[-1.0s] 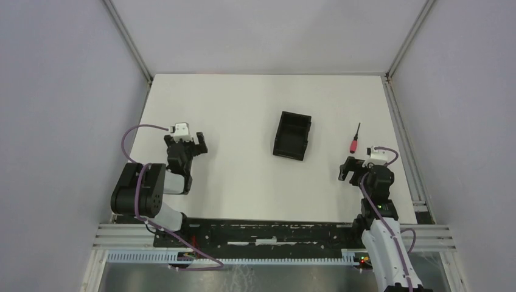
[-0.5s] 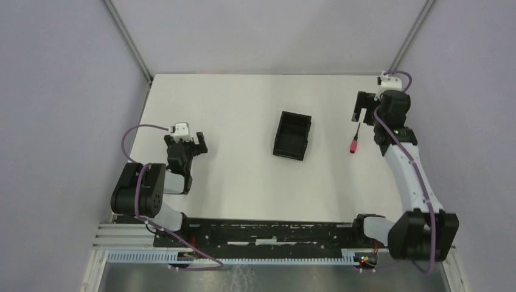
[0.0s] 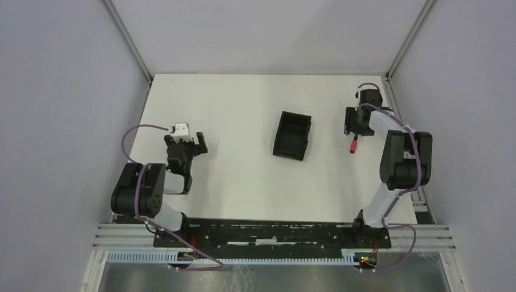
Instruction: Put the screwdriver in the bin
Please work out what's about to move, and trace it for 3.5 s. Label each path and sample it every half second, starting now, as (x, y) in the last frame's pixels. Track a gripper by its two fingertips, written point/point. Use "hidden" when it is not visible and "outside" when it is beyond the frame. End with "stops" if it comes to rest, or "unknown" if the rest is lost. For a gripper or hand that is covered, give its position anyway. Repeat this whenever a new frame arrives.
red-handled screwdriver: (355, 140) (353, 139) (358, 109) (290, 114) (293, 137) (292, 141) stops
robot's right gripper: (347, 133)/(362, 134) (353, 137)/(353, 137) (353, 108)/(353, 108) (289, 114)/(289, 114) (290, 135)/(293, 135) (285, 129)/(295, 127) (303, 101)/(328, 94) (326, 157)/(349, 152)

